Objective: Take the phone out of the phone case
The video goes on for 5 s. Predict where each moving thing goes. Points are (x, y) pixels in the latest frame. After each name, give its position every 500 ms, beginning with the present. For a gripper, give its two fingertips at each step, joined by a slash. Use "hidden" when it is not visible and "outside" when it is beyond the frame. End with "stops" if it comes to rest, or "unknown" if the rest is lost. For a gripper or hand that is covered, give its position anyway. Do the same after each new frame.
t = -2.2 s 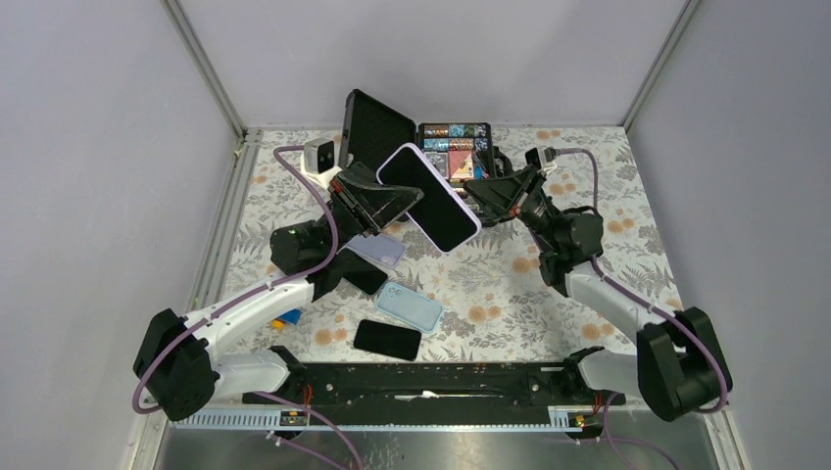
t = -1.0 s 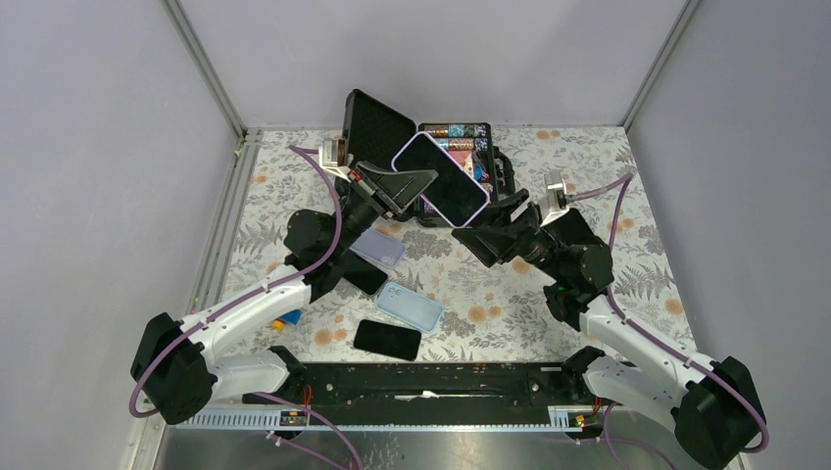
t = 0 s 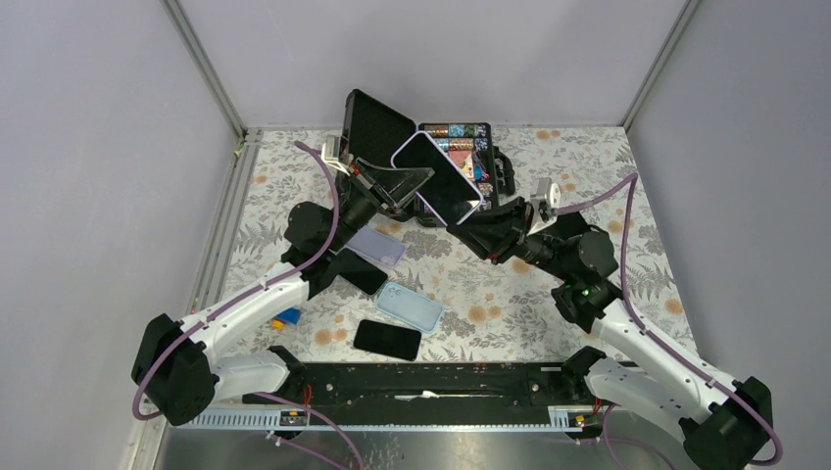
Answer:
black smartphone: (436, 178) (438, 176) (448, 188) (430, 180) (407, 178) (399, 175) (394, 172) (390, 178) (383, 190) (398, 183) (402, 179)
lavender phone case: (436, 178) (438, 176) (448, 188) (430, 180) (407, 178) (399, 175) (394, 172) (390, 178) (383, 190) (398, 183) (402, 179)
robot's left gripper: (434, 170)/(433, 169) (433, 165)/(432, 163) (444, 179)/(443, 178) (424, 169)/(423, 168) (404, 169)/(403, 169) (396, 165)/(394, 165) (393, 162)/(391, 162) (390, 160)/(388, 159) (380, 177)/(377, 178) (396, 172)/(395, 172) (401, 169)/(399, 169)
robot's right gripper: (448, 222)/(451, 215) (448, 214)/(452, 208) (454, 217)/(467, 207) (456, 235)/(477, 209) (441, 212)/(450, 197) (440, 201)/(440, 198) (439, 193)/(439, 193) (442, 188)/(442, 188) (454, 196)/(458, 197) (458, 204)/(459, 189) (447, 197)/(446, 189)

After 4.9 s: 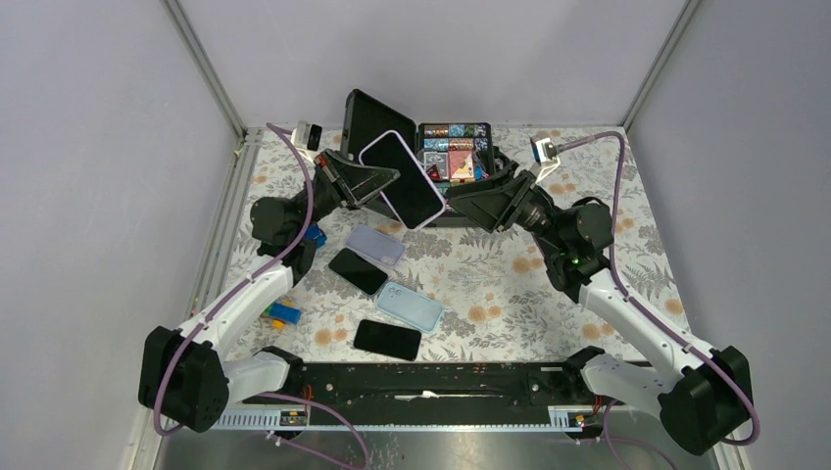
black smartphone: (401, 179) (404, 178) (400, 176) (395, 179) (396, 180) (397, 180) (395, 178) (390, 174) (387, 169) (387, 189) (395, 186)
lavender phone case: (401, 179) (404, 178) (400, 176) (395, 179) (396, 180) (397, 180) (395, 178) (390, 174) (387, 169) (387, 189) (395, 186)
robot's left gripper: (400, 170)/(398, 169) (402, 168)/(401, 168) (399, 166)/(398, 165) (390, 170)/(388, 170) (394, 170)/(393, 169) (394, 169)/(393, 169) (391, 166)/(390, 166) (388, 165)/(386, 165) (383, 158)/(380, 157) (383, 179)/(380, 179) (394, 174)/(392, 174)
robot's right gripper: (449, 198)/(448, 189) (444, 195)/(444, 190) (442, 191)/(443, 191) (436, 211)/(441, 207) (448, 225)/(447, 203) (440, 211)/(439, 197) (435, 203)/(435, 202) (431, 200)/(431, 199) (430, 189)/(430, 188) (428, 226)/(437, 215) (431, 238)/(429, 208)

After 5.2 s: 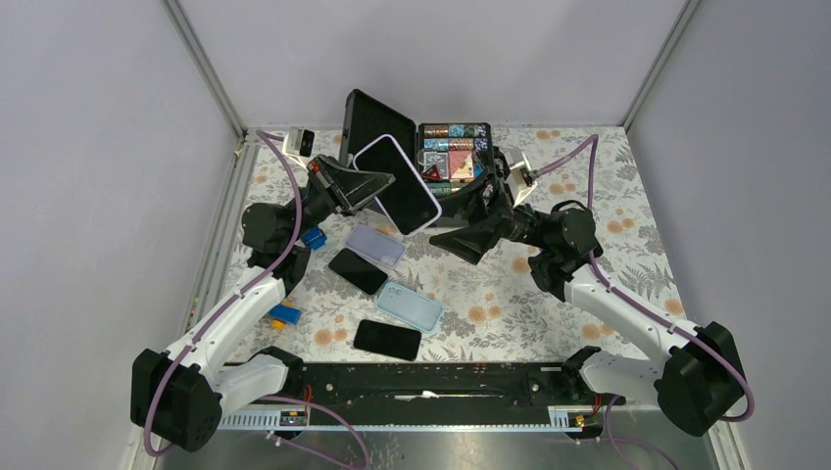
black smartphone: (397, 184) (397, 181) (397, 174) (391, 165) (386, 158) (385, 157) (388, 160) (394, 163) (408, 175) (436, 204) (462, 232)
lavender phone case: (397, 184) (397, 181) (397, 174) (391, 165) (386, 158) (385, 157) (388, 160) (394, 163) (408, 175) (436, 204) (462, 233)
robot's left gripper: (395, 174)/(393, 173) (394, 171)/(393, 170) (398, 168)/(397, 167) (390, 158)/(388, 157) (383, 151)/(382, 150) (382, 151)/(380, 149) (383, 153)/(380, 152) (393, 157)/(390, 156) (409, 179)/(404, 177) (416, 223)/(419, 219) (410, 234)/(431, 233)
robot's right gripper: (430, 237)/(426, 207) (423, 216)/(423, 203) (420, 217)/(423, 205) (417, 202)/(418, 199) (416, 191)/(417, 191) (413, 187)/(414, 187) (416, 192)/(417, 187) (418, 190)/(415, 186) (426, 195)/(425, 194) (449, 222)/(449, 222) (472, 249)/(473, 250)

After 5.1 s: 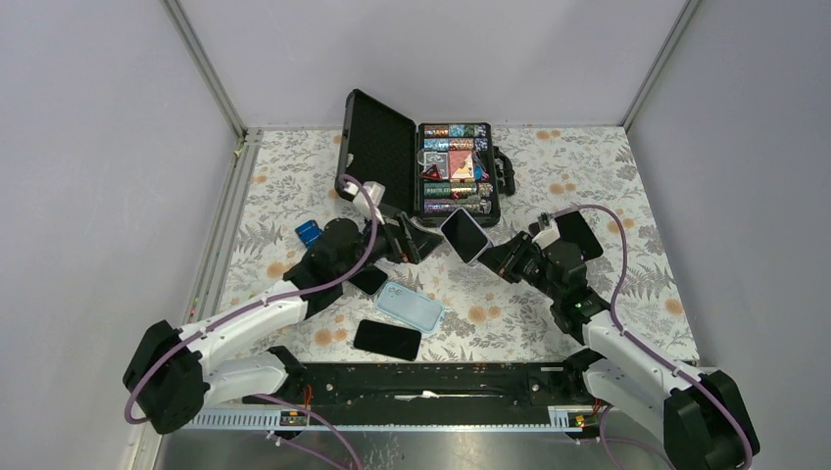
black smartphone: (465, 235) (472, 253) (476, 256) (479, 258) hidden hidden hidden (448, 257) (475, 256) (487, 254) (479, 252)
lavender phone case: (465, 236) (472, 254) (477, 257) (482, 260) (486, 261) (493, 262) (514, 253) stops
robot's left gripper: (418, 233)/(442, 237) (444, 252)/(474, 269) (460, 263)/(481, 280) (462, 259)/(477, 270) (471, 255)/(477, 260) (469, 245)/(471, 247) (445, 226)/(447, 227) (449, 245)/(451, 246) (469, 247)/(471, 249) (488, 261)/(489, 263) (474, 267)/(476, 269)
robot's right gripper: (475, 253)/(477, 254) (480, 267)/(483, 269) (481, 266)/(483, 267) (480, 266)/(482, 268) (481, 266)/(484, 268) (492, 270)/(495, 272) (525, 268)/(527, 270) (523, 259)/(549, 278) (552, 254)/(581, 276) (584, 243)/(615, 268) (586, 246)/(618, 271)

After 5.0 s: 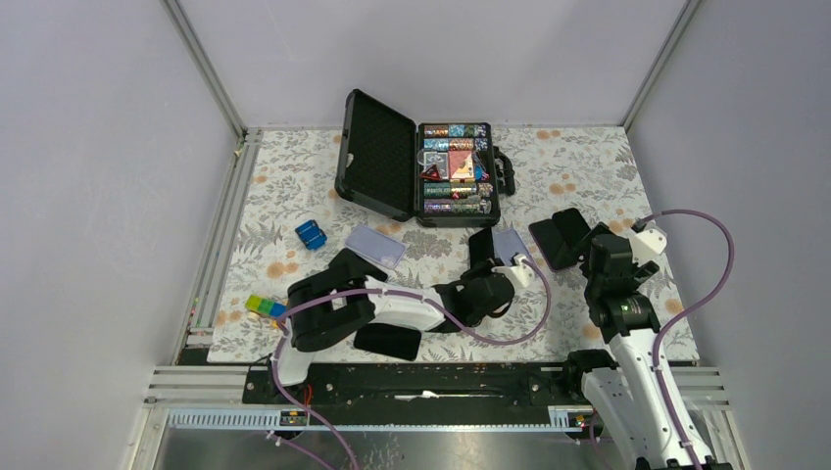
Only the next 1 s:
black smartphone: (482, 251) (472, 261) (471, 266)
robot's left gripper: (480, 266)/(482, 268) (459, 279)/(460, 282) (457, 278)/(477, 305)

